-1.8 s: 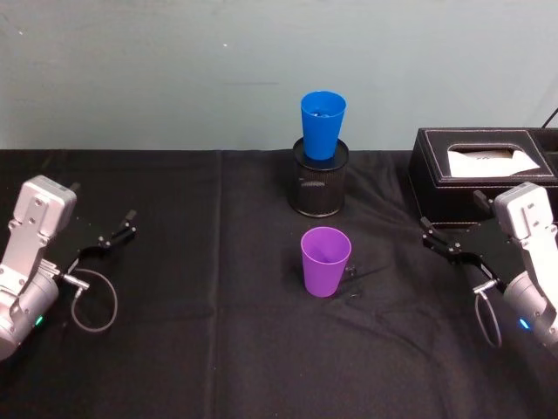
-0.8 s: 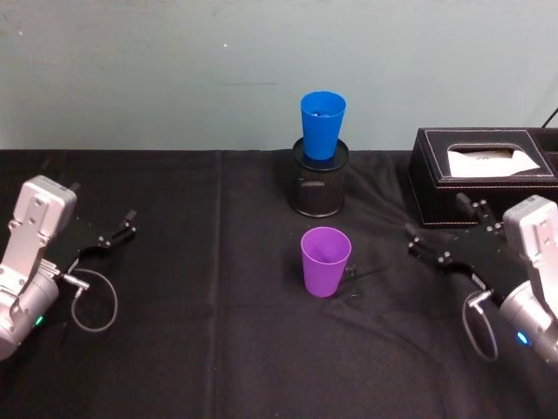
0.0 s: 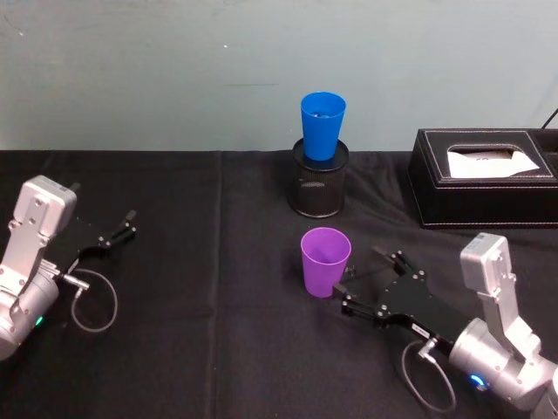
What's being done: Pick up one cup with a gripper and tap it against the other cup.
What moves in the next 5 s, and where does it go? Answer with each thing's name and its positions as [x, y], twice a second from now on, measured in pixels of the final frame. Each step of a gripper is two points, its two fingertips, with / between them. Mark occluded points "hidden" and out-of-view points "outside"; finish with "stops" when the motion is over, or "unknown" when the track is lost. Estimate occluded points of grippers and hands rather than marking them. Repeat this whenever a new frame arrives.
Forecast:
purple plastic cup: [325, 260] [325, 260] [325, 260] [325, 260] [324, 260] [324, 237] [328, 199] [329, 170] [328, 161] stops
robot's right gripper: [335, 288]/[374, 252] [313, 276]/[351, 241] [304, 267]/[341, 232] [300, 265]/[337, 231] [303, 261]/[333, 233] [307, 240]/[334, 215] [310, 183]/[338, 159] [308, 161]/[336, 138] [308, 153]/[337, 130] stops

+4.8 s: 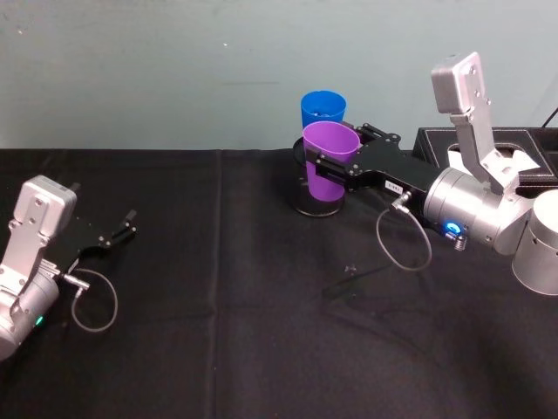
purple plastic cup: [330, 159] [330, 159] [330, 159] [330, 159] [330, 159] [330, 159] [330, 159] [328, 155] [327, 143] [325, 131] [323, 123]
robot's right gripper: [309, 152]/[338, 129] [309, 151]/[338, 129] [309, 152]/[338, 129] [309, 152]/[338, 129] [309, 152]/[338, 129] [309, 152]/[338, 129] [309, 152]/[338, 129] [308, 149]/[337, 128] [307, 133]/[336, 116] [304, 120]/[333, 104] [304, 111]/[333, 95]

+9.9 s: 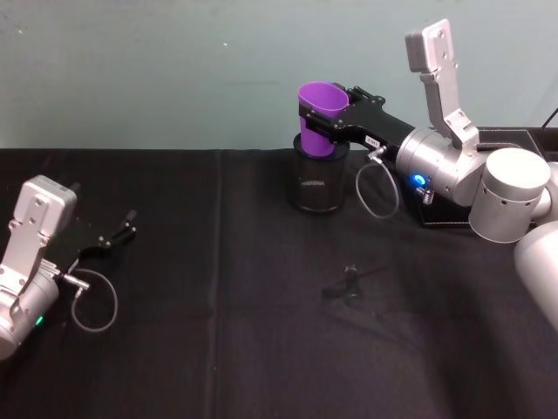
purple plastic cup: [322, 117] [322, 117] [322, 117] [310, 135] [317, 189] [324, 236] [328, 255] [329, 258] [326, 264] stops
robot's right gripper: [302, 108]/[331, 91] [302, 108]/[331, 91] [302, 108]/[331, 91] [290, 127]/[319, 107] [296, 178]/[326, 156] [307, 239]/[337, 216] [306, 255]/[336, 232] [309, 257]/[339, 234] [303, 262]/[344, 230] [306, 246]/[349, 213] [359, 179]/[411, 157]

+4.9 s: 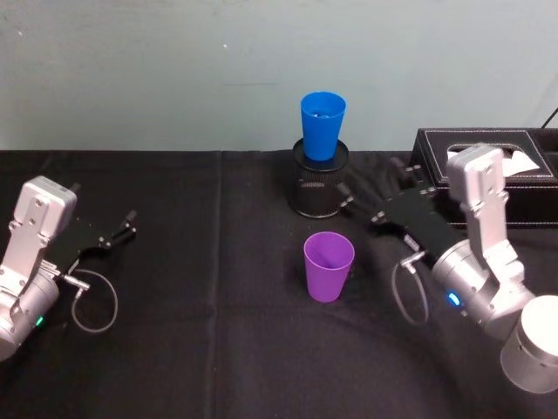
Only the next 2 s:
robot's right gripper: [341, 189]/[391, 163] [401, 166]/[455, 154] stops

